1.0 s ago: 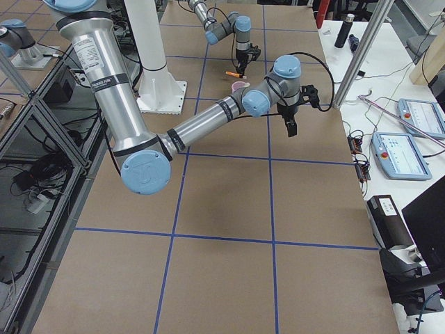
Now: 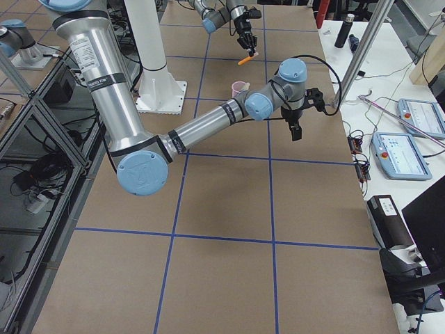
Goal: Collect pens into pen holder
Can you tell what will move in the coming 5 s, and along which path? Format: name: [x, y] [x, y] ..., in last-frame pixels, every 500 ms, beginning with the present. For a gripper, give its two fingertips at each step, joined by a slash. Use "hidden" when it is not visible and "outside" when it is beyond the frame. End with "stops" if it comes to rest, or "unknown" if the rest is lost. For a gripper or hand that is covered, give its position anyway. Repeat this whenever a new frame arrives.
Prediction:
orange pen: [248, 59] [250, 67] [250, 75] [246, 83] [242, 92] stops
robot's left gripper: [254, 57]/[252, 57] [260, 64]/[258, 64] [257, 68]/[255, 68] [251, 72]/[249, 72] [251, 73]/[246, 73] [253, 72]/[243, 72] [260, 53]/[252, 57] [263, 27]/[256, 33] outside/[257, 4] outside outside
robot's right gripper: [288, 122]/[295, 140] [288, 124]/[295, 142] [288, 124]/[295, 142] [288, 124]/[295, 142] [288, 124]/[295, 142] [291, 130]/[299, 148] [291, 164]/[300, 185] [267, 209]/[273, 233] [249, 231]/[253, 256] [245, 235]/[249, 261] [246, 235]/[249, 261]

